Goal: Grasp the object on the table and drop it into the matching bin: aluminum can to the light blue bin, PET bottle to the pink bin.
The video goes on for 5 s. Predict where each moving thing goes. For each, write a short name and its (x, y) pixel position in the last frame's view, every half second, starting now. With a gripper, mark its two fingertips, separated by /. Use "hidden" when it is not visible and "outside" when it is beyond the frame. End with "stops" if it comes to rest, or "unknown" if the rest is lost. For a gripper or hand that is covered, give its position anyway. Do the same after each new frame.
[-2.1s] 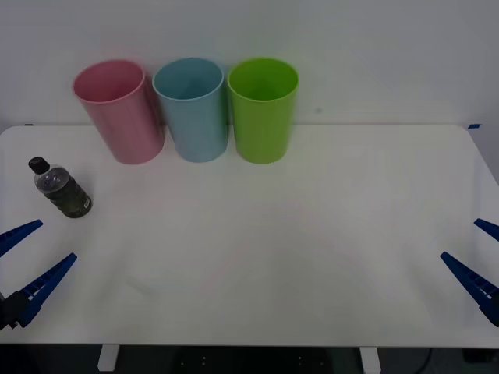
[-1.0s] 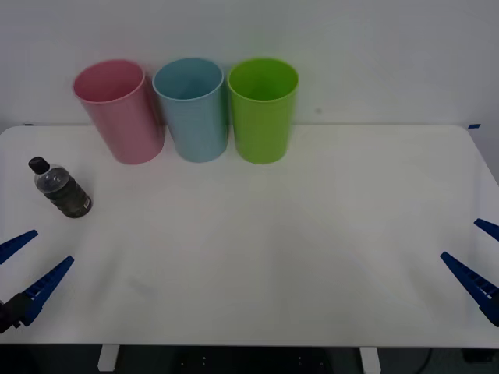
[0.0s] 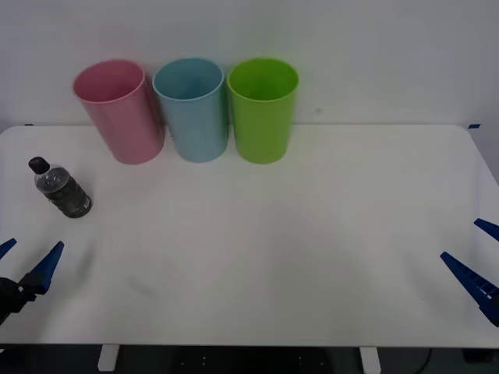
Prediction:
PET bottle with black cap: (64, 191) (64, 191) (64, 191) (64, 191) (64, 191) (64, 191) (65, 191) (65, 192) (47, 179) (27, 165) (23, 122)
robot's left gripper: (57, 243)/(13, 242) (58, 231)/(14, 231) (68, 217)/(25, 217) (76, 203)/(34, 203) (83, 190)/(41, 190) (90, 184)/(49, 184) (80, 184)/(60, 184) (74, 185)/(64, 184) (59, 178)/(49, 178) (33, 155)/(22, 156) (15, 114)/(3, 115)

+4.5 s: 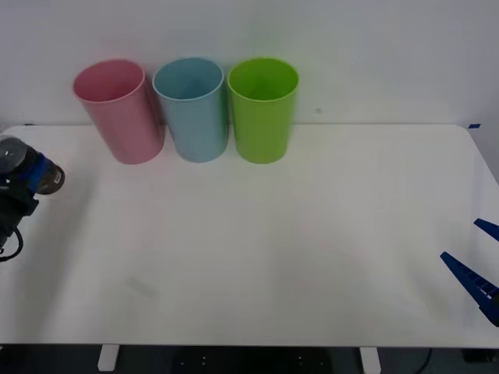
PET bottle with black cap: (26, 164) (23, 119) (25, 77) (56, 46) (84, 42) (100, 39) (118, 78) (133, 117) stops
robot's left gripper: (32, 153)/(20, 153) (15, 111)/(3, 111) (25, 59)/(13, 59) (65, 38)/(54, 37) (100, 35)/(89, 33) (110, 34)/(100, 32) (123, 33)/(82, 27) (119, 40)/(76, 36) (102, 59)/(62, 58) (79, 91)/(45, 90) (48, 137)/(16, 127)

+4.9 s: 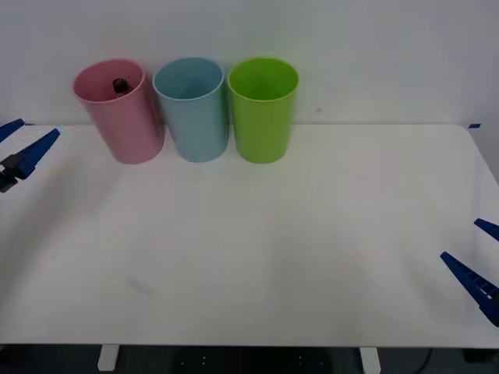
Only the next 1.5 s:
robot's left gripper: (53, 130)/(21, 121) (14, 185)/outside (2, 238)/outside (0, 261)/outside

